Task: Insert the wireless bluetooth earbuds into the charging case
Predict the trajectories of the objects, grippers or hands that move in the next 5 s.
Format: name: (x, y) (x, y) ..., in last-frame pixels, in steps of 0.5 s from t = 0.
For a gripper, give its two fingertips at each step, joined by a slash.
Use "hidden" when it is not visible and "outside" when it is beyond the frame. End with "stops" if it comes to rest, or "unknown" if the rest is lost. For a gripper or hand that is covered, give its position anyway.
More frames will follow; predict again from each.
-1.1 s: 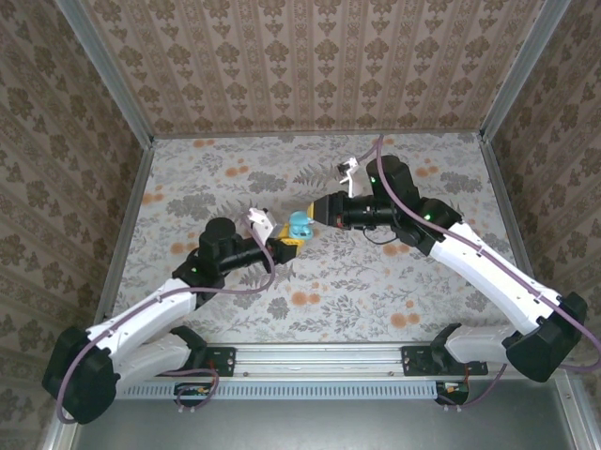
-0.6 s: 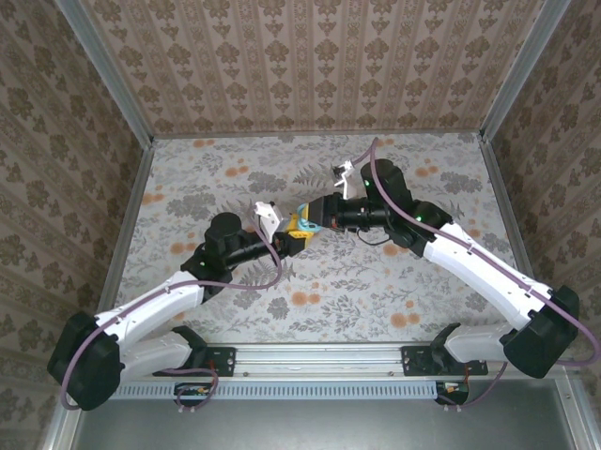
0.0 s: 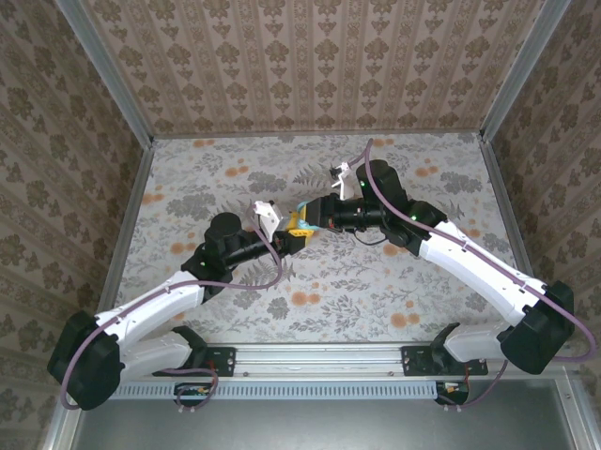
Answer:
blue charging case: (307, 217) (307, 217) (305, 216) (304, 214) (309, 214) (316, 215) (321, 215) (320, 214) (319, 211) (318, 208) (337, 211)
robot's left gripper: (305, 221)/(311, 230) (305, 220)/(311, 229) (304, 219)/(310, 228) (303, 218)/(309, 227) (303, 216)/(309, 225) (307, 217)/(313, 226) (318, 220)/(322, 231) (317, 214)/(322, 224) (318, 207)/(323, 217) (317, 206)/(324, 218) (305, 202)/(322, 225)
robot's right gripper: (300, 216)/(304, 217) (302, 213)/(306, 215) (297, 214)/(303, 216) (297, 213)/(304, 215) (301, 211)/(308, 212) (332, 191)/(341, 194) (325, 189)/(335, 196) (323, 205)/(332, 212) (317, 202)/(320, 211) (319, 203)/(321, 209) (340, 206)/(342, 212)

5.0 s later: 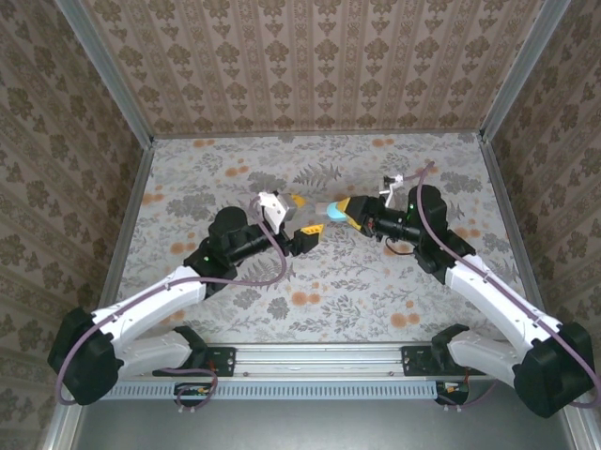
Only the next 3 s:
blue charging case: (337, 211) (350, 244) (332, 248) (326, 245) stops
robot's left gripper: (305, 202)/(322, 225) (273, 195)/(299, 215) (260, 201)/(289, 219) (258, 201)/(288, 218) (252, 202)/(284, 218) (189, 208)/(224, 206) (182, 217)/(215, 217)
robot's right gripper: (339, 206)/(342, 211) (351, 237)/(355, 243) (332, 243)/(337, 248) (324, 237)/(331, 244) (352, 229)/(374, 238) (420, 216)/(455, 223) (398, 209)/(429, 206)

